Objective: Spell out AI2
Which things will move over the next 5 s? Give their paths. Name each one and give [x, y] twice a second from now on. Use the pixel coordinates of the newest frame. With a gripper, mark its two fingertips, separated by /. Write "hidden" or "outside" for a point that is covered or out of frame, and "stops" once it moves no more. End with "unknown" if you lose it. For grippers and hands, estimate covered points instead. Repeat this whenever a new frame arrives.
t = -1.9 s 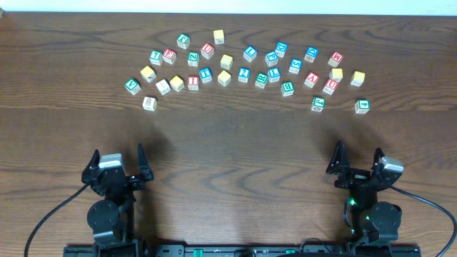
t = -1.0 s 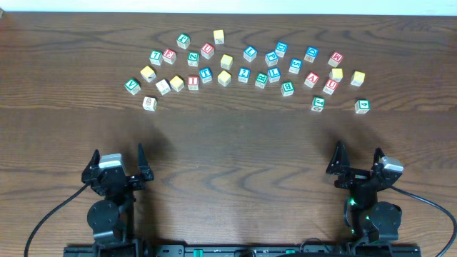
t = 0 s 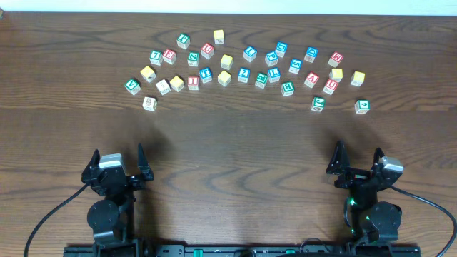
robot's left gripper: [100, 151]/[139, 145] [100, 151]/[139, 145] [100, 151]/[139, 145] [100, 151]/[139, 145] [100, 151]/[139, 145] [100, 151]/[139, 145] [100, 151]/[139, 145] [100, 150]/[139, 145] [100, 150]/[139, 145] [101, 149]/[140, 144] [88, 128]/[130, 123]
robot's right gripper: [340, 141]/[375, 148] [340, 141]/[375, 148] [340, 141]/[375, 148] [340, 141]/[375, 148] [340, 141]/[375, 148] [340, 141]/[375, 148] [339, 142]/[376, 148] [339, 142]/[376, 147] [339, 142]/[377, 146] [341, 140]/[381, 143] [345, 127]/[388, 129]

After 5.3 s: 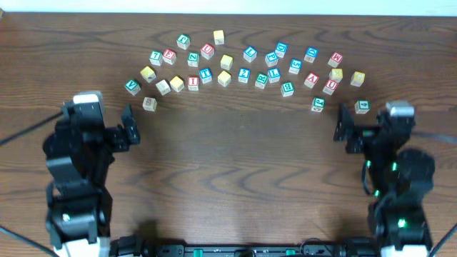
robot's left gripper: [84, 108]/[128, 105] [80, 85]/[124, 82] [105, 65]/[145, 65] [114, 67]/[153, 68] stops
robot's right gripper: [340, 103]/[384, 102] [328, 65]/[368, 62] [315, 35]/[352, 33] [307, 48]/[340, 48] [312, 41]/[345, 44] [307, 44]/[334, 51] [305, 61]/[321, 68] [304, 73]/[318, 78] [309, 74]/[322, 79] [309, 80]/[319, 83] [311, 80]/[317, 82]

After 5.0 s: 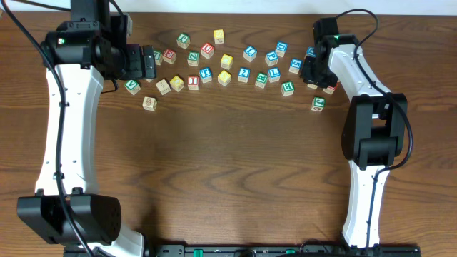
red letter A block: [313, 82] [303, 74] [260, 90] [224, 114] [222, 119] hidden hidden hidden hidden hidden hidden
robot's left gripper: [115, 68]/[153, 66] [115, 68]/[153, 66] [114, 68]/[152, 66] [91, 71]/[129, 62] stops
robot's right gripper: [311, 80]/[317, 82] [304, 66]/[311, 68] [253, 91]/[260, 90] [220, 115]/[227, 114] [219, 121]/[226, 121] [218, 119]/[225, 119] [219, 120]/[225, 121] stops

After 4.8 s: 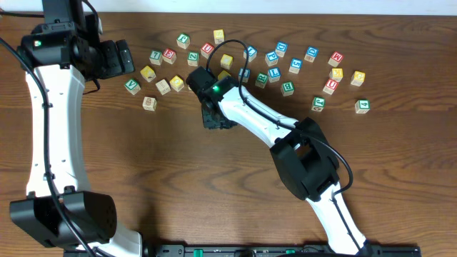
robot's left gripper: [91, 71]/[129, 62] [91, 71]/[129, 62] [91, 71]/[129, 62] [91, 71]/[129, 62] [95, 70]/[133, 62] [129, 65]/[167, 62] [177, 73]/[205, 72] [187, 74]/[204, 73] [184, 76]/[200, 75] [185, 80]/[200, 80] [189, 80]/[197, 80]
robot's right gripper: [217, 122]/[228, 121] [217, 122]/[228, 121] [218, 122]/[228, 121] [218, 105]/[232, 104] [219, 72]/[238, 70] [251, 60]/[270, 60] [272, 61]/[291, 63] [275, 62]/[295, 63] stops

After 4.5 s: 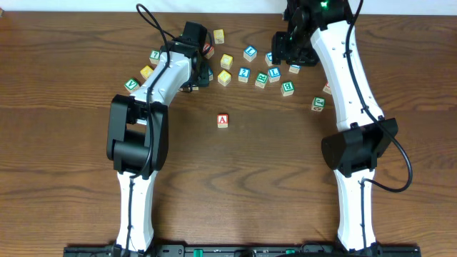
red letter I block: [193, 83] [195, 79] [197, 75] [205, 80] [222, 99] [239, 119] stops
robot's left gripper: [185, 80]/[200, 80] [189, 80]/[197, 80] [188, 78]/[196, 78] [209, 82]/[219, 82] [241, 107]/[250, 108] [236, 115]/[244, 115] [235, 117]/[243, 117] [233, 117]/[245, 118] [229, 108]/[242, 109] [193, 71]/[211, 70] [134, 72]/[156, 66]
robot's right gripper: [274, 62]/[296, 63] [275, 62]/[297, 63] [275, 62]/[297, 63] [288, 56]/[312, 58] [306, 51]/[330, 56] [306, 52]/[330, 57] [306, 52]/[330, 57] [306, 52]/[331, 57] [306, 52]/[331, 57] [303, 51]/[326, 55] [294, 48]/[319, 51]

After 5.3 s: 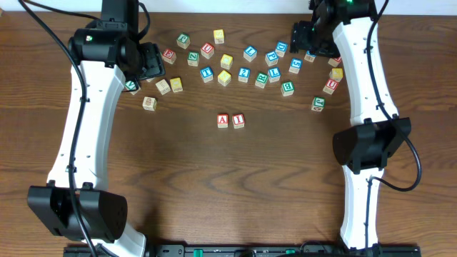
blue number 2 block: [243, 75] [243, 75] [243, 75] [243, 75] [245, 75] hidden [258, 105] [257, 111] [256, 118] stops
robot's left gripper: [128, 72]/[156, 66] [118, 71]/[147, 65] [107, 74]/[136, 67] stops
robot's right gripper: [292, 49]/[318, 53] [245, 42]/[267, 44] [237, 61]/[252, 64] [239, 74]/[252, 76] [242, 74]/[249, 75] [250, 68]/[256, 68] [258, 91]/[265, 91] [254, 114]/[260, 113] [252, 117]/[258, 116] [250, 121]/[262, 119] [250, 121]/[262, 119]

